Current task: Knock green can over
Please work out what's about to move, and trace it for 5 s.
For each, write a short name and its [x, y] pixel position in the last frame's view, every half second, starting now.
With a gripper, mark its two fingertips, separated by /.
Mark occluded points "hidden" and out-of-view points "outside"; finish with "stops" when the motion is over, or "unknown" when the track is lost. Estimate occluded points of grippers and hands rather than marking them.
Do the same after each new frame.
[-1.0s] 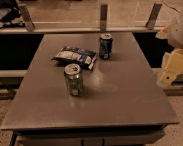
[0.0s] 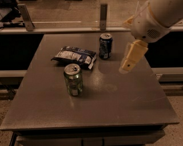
green can: [74, 80] [74, 80] [74, 80] [74, 80] [74, 80] [74, 80] [74, 80] [74, 80] [74, 80] [77, 80] [85, 78]
robot gripper: [123, 71]/[123, 25] [98, 64]/[99, 21] [99, 69]/[99, 27] [94, 80]/[97, 38] [90, 83]/[93, 40] [84, 85]/[88, 43] [77, 90]/[82, 52] [72, 93]/[76, 57] [64, 92]/[67, 59] [66, 85]/[68, 64] [75, 81]/[77, 65]

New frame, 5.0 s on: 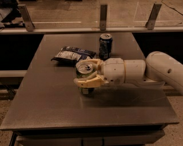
green can: [85, 78] [93, 62] [107, 54] [111, 57] [113, 66] [114, 82] [118, 88] [120, 94] [119, 94] [119, 95] [120, 99]
robot gripper: [75, 81]/[77, 65] [80, 68]/[80, 51] [92, 62]/[91, 44] [96, 66]/[95, 47] [99, 76]/[98, 57] [103, 93]/[102, 74] [108, 100]/[107, 81] [111, 107]/[110, 87] [110, 107]/[110, 86] [113, 115]/[110, 79] [121, 114]/[114, 72]

